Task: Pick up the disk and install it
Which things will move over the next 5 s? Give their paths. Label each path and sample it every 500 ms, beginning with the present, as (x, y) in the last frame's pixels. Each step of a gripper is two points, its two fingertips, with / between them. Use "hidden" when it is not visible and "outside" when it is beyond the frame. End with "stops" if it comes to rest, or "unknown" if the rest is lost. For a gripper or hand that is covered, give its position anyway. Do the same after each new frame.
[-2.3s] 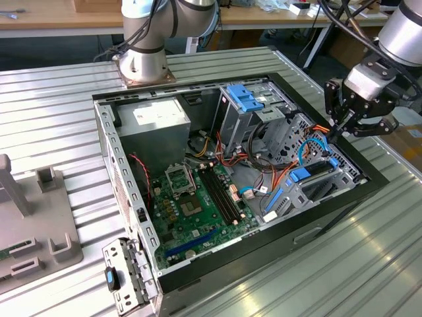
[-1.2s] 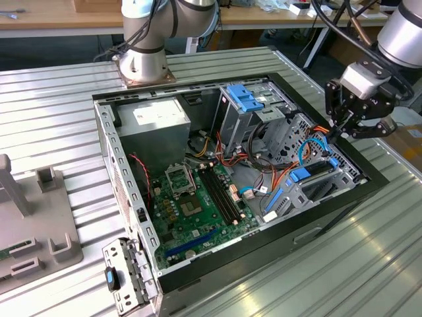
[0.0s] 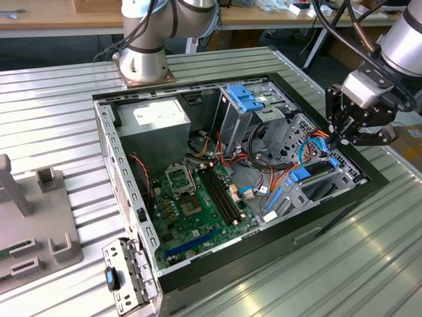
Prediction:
blue SATA cable: (310, 146) (307, 148) (307, 149) (306, 149) (306, 149) (305, 149) (305, 149) stops
black robot gripper: (326, 146)/(330, 149) (321, 149)/(325, 152) (319, 151)/(324, 153) (319, 151)/(324, 153) (318, 151)/(323, 153) (317, 151)/(321, 154) (316, 152)/(320, 154) (315, 154)/(320, 157) (314, 156)/(319, 159) stops

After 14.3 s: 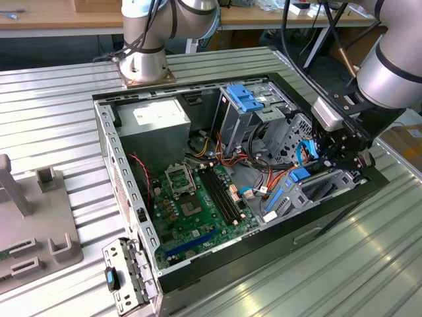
black robot gripper: (313, 164)/(317, 166) (317, 158)/(322, 161) (320, 154)/(326, 157) (322, 153)/(327, 155) (322, 153)/(327, 155) (321, 152)/(326, 155) (320, 151)/(325, 154) (319, 150)/(324, 153) (318, 150)/(324, 153) (318, 150)/(324, 153) (322, 149)/(327, 151)

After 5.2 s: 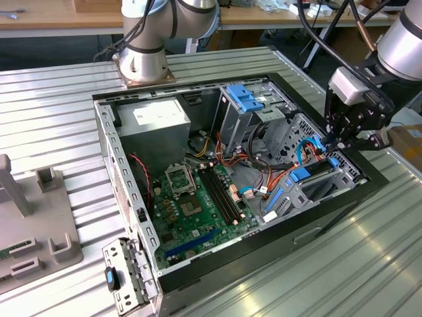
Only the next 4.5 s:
black robot gripper: (324, 148)/(330, 151) (325, 147)/(330, 149) (325, 145)/(331, 147) (326, 144)/(331, 147) (322, 140)/(332, 148) (321, 139)/(333, 149) (322, 140)/(334, 150) (321, 141)/(332, 151) stops

